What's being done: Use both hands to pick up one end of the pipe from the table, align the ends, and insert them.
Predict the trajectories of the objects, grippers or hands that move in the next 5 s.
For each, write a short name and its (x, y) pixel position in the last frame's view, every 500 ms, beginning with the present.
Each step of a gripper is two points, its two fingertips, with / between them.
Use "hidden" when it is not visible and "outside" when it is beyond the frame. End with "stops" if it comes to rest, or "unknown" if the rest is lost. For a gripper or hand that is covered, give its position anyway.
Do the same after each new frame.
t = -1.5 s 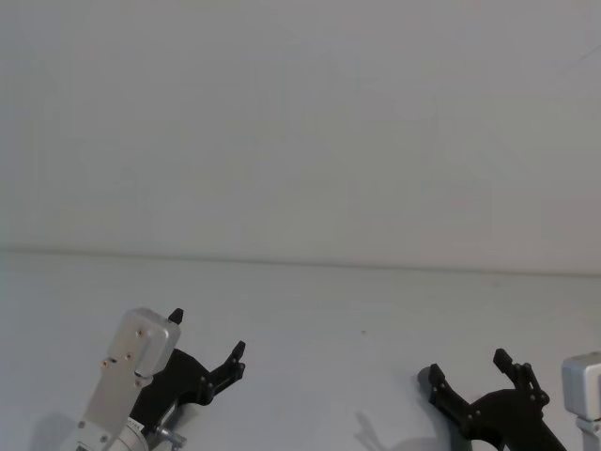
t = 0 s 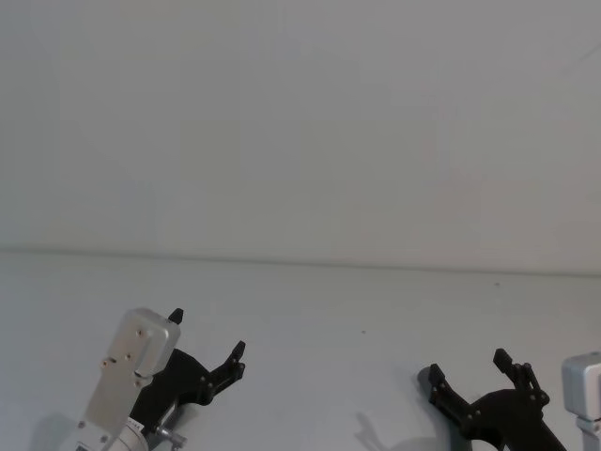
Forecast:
robot's left gripper: (184, 312)/(243, 345) (183, 319)/(242, 351) (174, 350)/(233, 376) (144, 388)/(208, 404) (125, 396)/(190, 408) (123, 396)/(187, 410) (123, 400)/(185, 419) (133, 379)/(192, 400) (139, 378)/(198, 397) (140, 381)/(197, 399) (146, 374)/(201, 395)

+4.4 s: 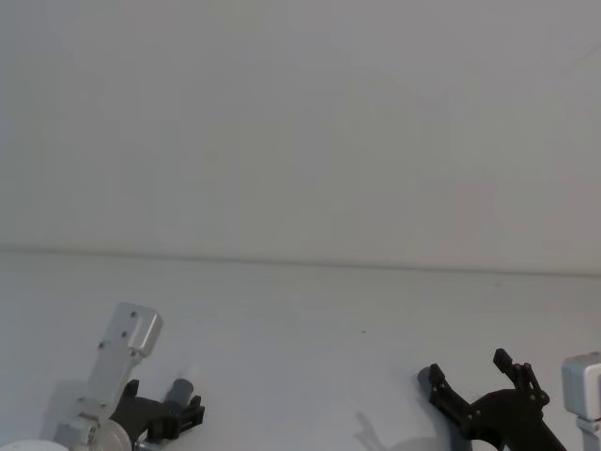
robot's left gripper: (139, 383)/(197, 401) (144, 375)/(200, 396) (146, 378)/(202, 397) (146, 381)/(201, 399) (149, 381)/(204, 399) (151, 381)/(203, 398) (164, 385)/(192, 394) (168, 386)/(187, 393) stops
robot's right gripper: (430, 368)/(494, 351) (430, 368)/(494, 351) (430, 368)/(494, 351) (430, 368)/(494, 351) (430, 368)/(494, 351) (430, 368)/(494, 351) (430, 368)/(494, 351) (430, 368)/(494, 351) (430, 368)/(493, 351) (416, 372)/(479, 351) (421, 374)/(484, 357)

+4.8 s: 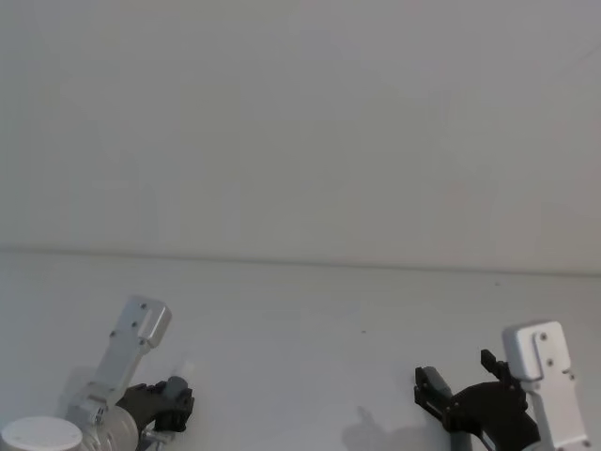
robot's right gripper: (417, 372)/(479, 352) (427, 381)/(489, 366) (430, 395)/(491, 381) (426, 402)/(486, 390) (420, 410)/(480, 399) (419, 412)/(479, 402) (420, 414)/(480, 405) (429, 413)/(471, 407) (443, 412)/(458, 410) stops

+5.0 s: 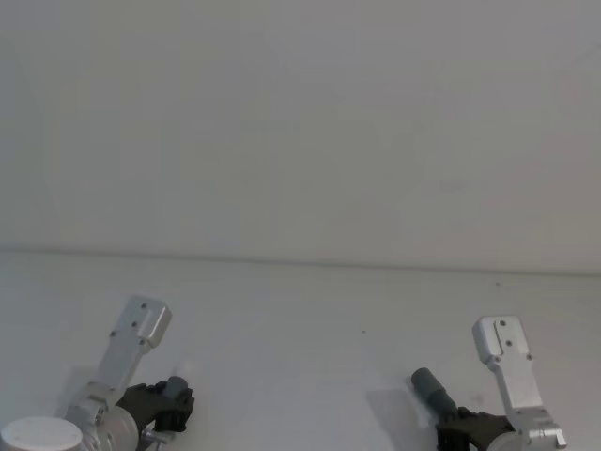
gray hose with white connector: (165, 406) (165, 406) (165, 406) (165, 406) (165, 406) (165, 406) (166, 402) (172, 385) (182, 367) (190, 354) (199, 347)
gray hose with open socket: (448, 412) (447, 412) (447, 413) (447, 413) (446, 414) (442, 415) (438, 416) (430, 403) (418, 393) (401, 396) (383, 411)
robot's left gripper: (168, 386)/(187, 393) (168, 386)/(187, 393) (168, 386)/(187, 393) (168, 386)/(187, 393) (168, 386)/(187, 393) (168, 387)/(187, 393) (169, 383)/(187, 391) (181, 365)/(198, 376) (199, 348)/(213, 363) (215, 337)/(226, 355) (230, 327)/(236, 348)
robot's right gripper: (446, 412)/(455, 410) (435, 413)/(464, 408) (422, 415)/(479, 406) (418, 422)/(478, 415) (417, 426)/(470, 421) (431, 426)/(455, 424) (436, 427)/(450, 425) (424, 412)/(437, 409) (410, 402)/(422, 397) (395, 410)/(406, 401) (380, 434)/(388, 421)

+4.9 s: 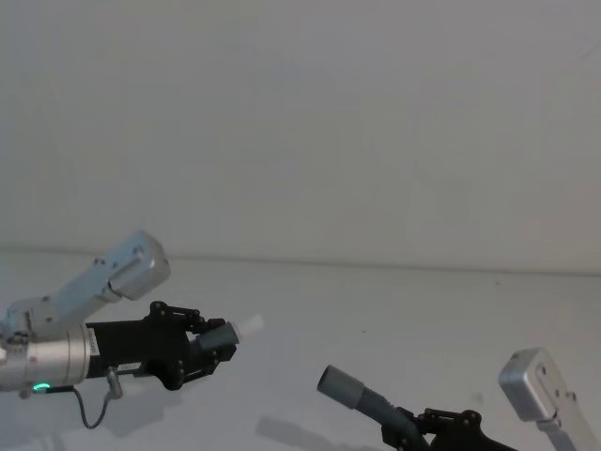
gray hose with white connector: (197, 346) (207, 352) (214, 357) (213, 356) (215, 352) (221, 348) (223, 344) (225, 341) stops
gray hose with open socket: (383, 412) (382, 407) (381, 400) (385, 388) (387, 380) (387, 368) (384, 362) (382, 357) (380, 354) (378, 352) (376, 351)
robot's left gripper: (227, 329)/(234, 349) (241, 334)/(244, 356) (247, 350)/(247, 373) (246, 349)/(245, 371) (250, 345)/(248, 366) (256, 343)/(254, 363) (259, 340)/(256, 361) (260, 336)/(258, 356) stops
robot's right gripper: (382, 430)/(391, 418) (377, 433)/(385, 419) (379, 415)/(387, 402) (382, 404)/(390, 390) (384, 396)/(392, 382) (383, 383)/(392, 369) (380, 375)/(389, 360) (377, 371)/(387, 355) (375, 366)/(384, 351) (372, 364)/(381, 349) (371, 361)/(380, 346)

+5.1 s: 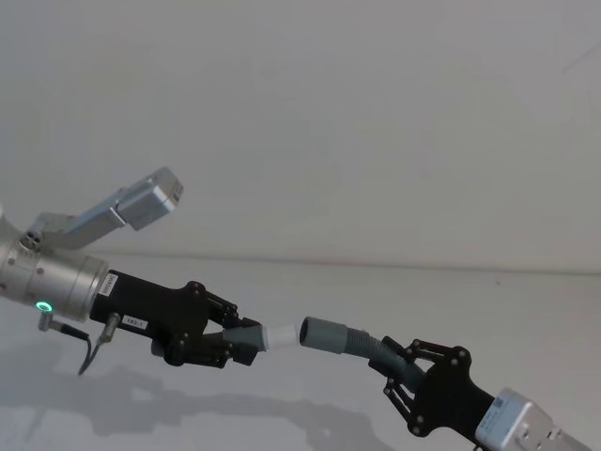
gray hose with open socket: (376, 350) (374, 351) (373, 354) (374, 355) (374, 357) (374, 357) (374, 357) (373, 357) (369, 362) stops
robot's right gripper: (370, 361)/(380, 346) (368, 363)/(377, 347) (368, 365)/(377, 350) (368, 366)/(377, 351) (368, 368)/(377, 352) (368, 369)/(377, 354) (368, 367)/(377, 352) (367, 368)/(375, 353) (362, 373)/(371, 357) stops

